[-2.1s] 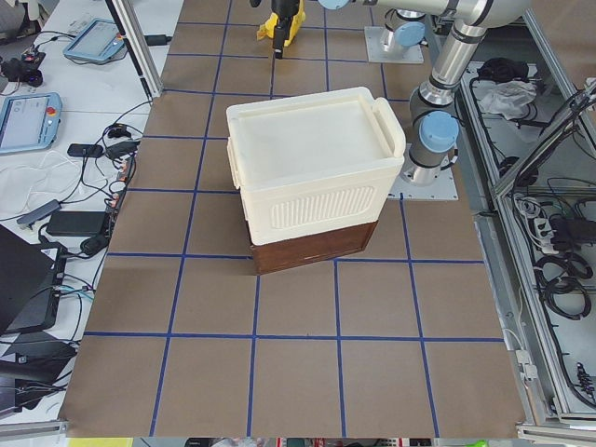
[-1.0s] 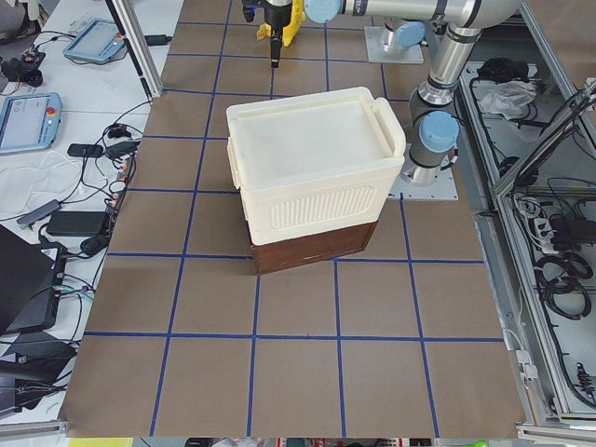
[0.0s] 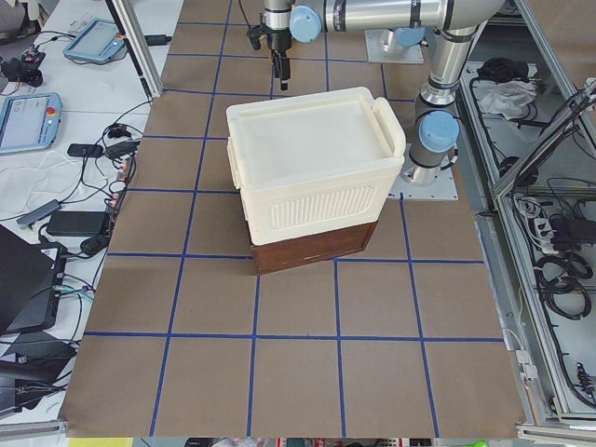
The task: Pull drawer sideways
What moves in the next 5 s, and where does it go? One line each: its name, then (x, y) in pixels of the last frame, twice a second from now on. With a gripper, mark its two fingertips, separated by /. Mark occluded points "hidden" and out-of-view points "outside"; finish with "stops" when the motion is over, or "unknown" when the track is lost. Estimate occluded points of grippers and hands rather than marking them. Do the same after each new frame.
black robot gripper: (284, 90)/(277, 78) (283, 111)/(277, 98) (283, 132)/(276, 117) (281, 147)/(275, 131) (280, 155)/(274, 139) (279, 162)/(273, 145) (279, 165)/(272, 148) stops

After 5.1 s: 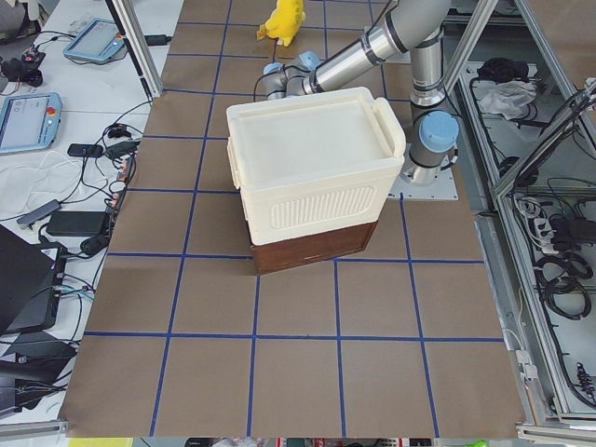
black robot gripper: (279, 166)/(274, 151) (279, 165)/(275, 154) (278, 164)/(276, 156) (277, 163)/(277, 158) (277, 163)/(277, 158) (277, 163)/(277, 158) (277, 162)/(277, 157) (277, 162)/(277, 157) (277, 161)/(277, 157) (277, 156)/(277, 151) (278, 151)/(277, 146)

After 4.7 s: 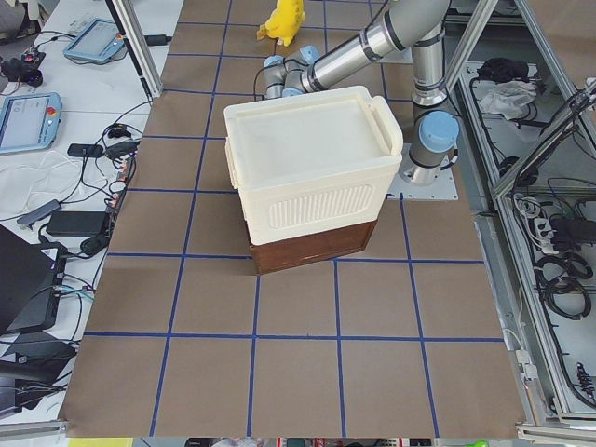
black robot gripper: (277, 154)/(277, 149) (278, 150)/(277, 145) (278, 146)/(277, 142) (278, 145)/(277, 140) (277, 143)/(277, 138) stops

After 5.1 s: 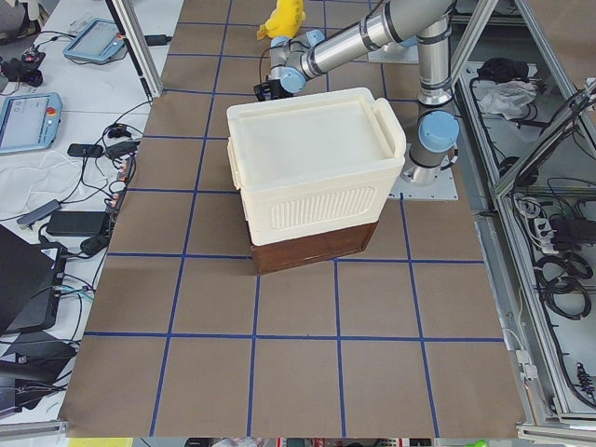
black robot gripper: (277, 139)/(277, 134) (277, 139)/(277, 134) (278, 139)/(277, 134) (279, 141)/(277, 133) (280, 143)/(276, 132) (281, 145)/(276, 129) (281, 143)/(276, 127) (281, 141)/(276, 125) (282, 133)/(277, 117) (283, 108)/(280, 95) (284, 84)/(283, 72)

